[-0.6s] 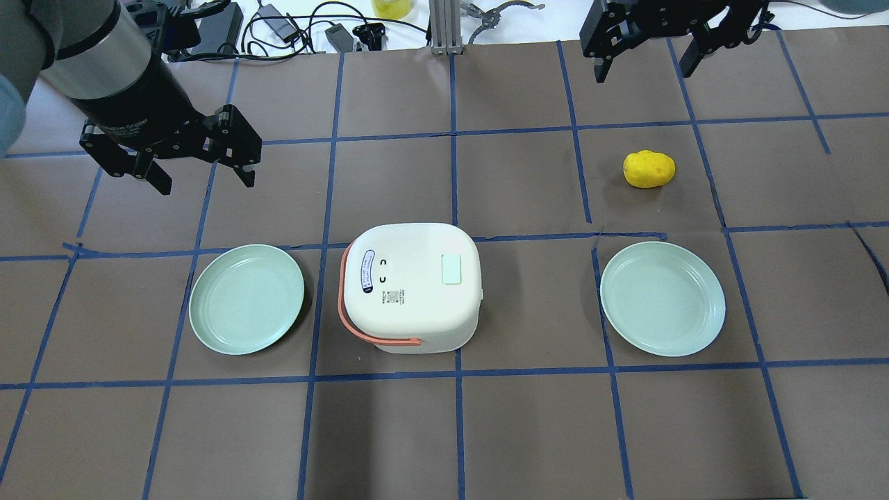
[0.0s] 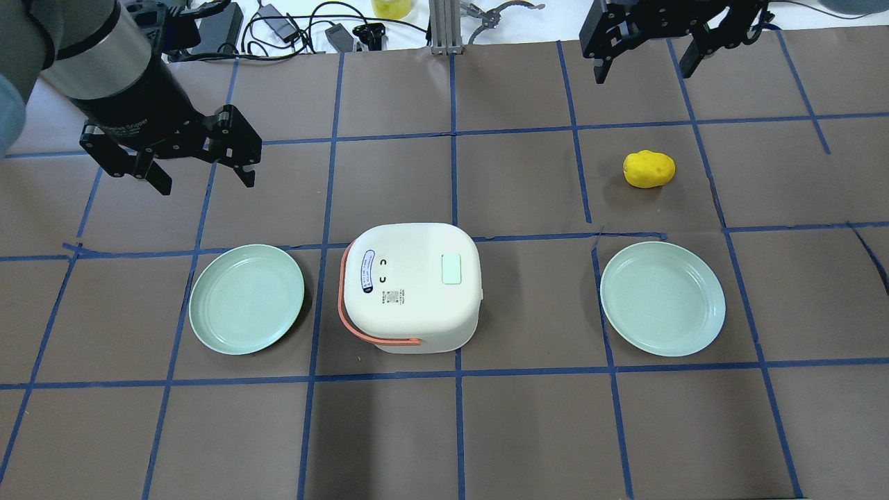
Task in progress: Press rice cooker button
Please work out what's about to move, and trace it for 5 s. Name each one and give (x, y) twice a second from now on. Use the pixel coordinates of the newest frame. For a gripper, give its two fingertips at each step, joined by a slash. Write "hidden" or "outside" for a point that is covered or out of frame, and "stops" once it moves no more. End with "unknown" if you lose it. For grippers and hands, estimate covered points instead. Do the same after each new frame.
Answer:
robot's right gripper: (601, 77)/(680, 72) (594, 78)/(674, 76) (535, 102)/(612, 107) (467, 204)/(521, 204) (471, 252)/(472, 252) (462, 262)/(462, 262) (455, 267)/(455, 267) stops

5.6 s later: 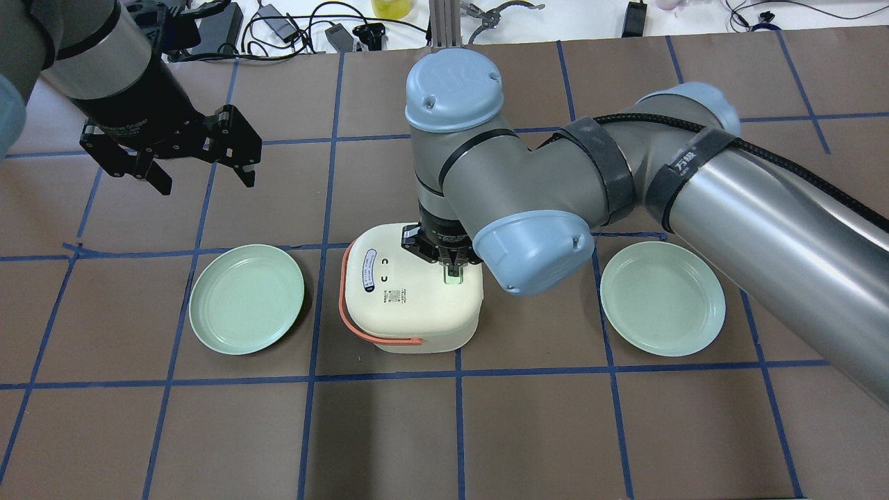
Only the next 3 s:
white rice cooker lid: (414, 281) (405, 272) (383, 257) (339, 253) stops
robot's right gripper: (455, 270)/(455, 270) (448, 248)/(462, 249) (475, 204)/(542, 199) (548, 134)/(628, 125) (593, 74)/(673, 68) (587, 73)/(666, 74) (582, 86)/(660, 87)

